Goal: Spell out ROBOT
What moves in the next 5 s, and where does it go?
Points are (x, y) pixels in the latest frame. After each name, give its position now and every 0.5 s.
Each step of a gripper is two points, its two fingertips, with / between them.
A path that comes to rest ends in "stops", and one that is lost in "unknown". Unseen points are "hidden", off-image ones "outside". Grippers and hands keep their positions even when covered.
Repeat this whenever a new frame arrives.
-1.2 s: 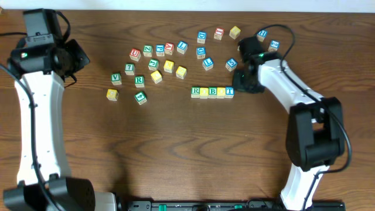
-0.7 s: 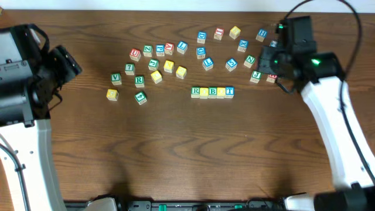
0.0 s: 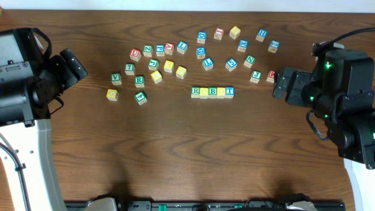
robot's left gripper: (41, 86)/(73, 65) (41, 86)/(73, 64) (41, 86)/(73, 64) (41, 86)/(73, 64) (41, 86)/(73, 64) (41, 86)/(73, 64) (41, 86)/(73, 65) (31, 81)/(66, 58) (40, 99)/(75, 82) (70, 122)/(104, 114) (76, 126)/(109, 120)
robot's right gripper: (278, 74)/(315, 81) (283, 80)/(321, 88) (304, 75)/(341, 83) (284, 114)/(316, 117) (276, 118)/(306, 121) stops

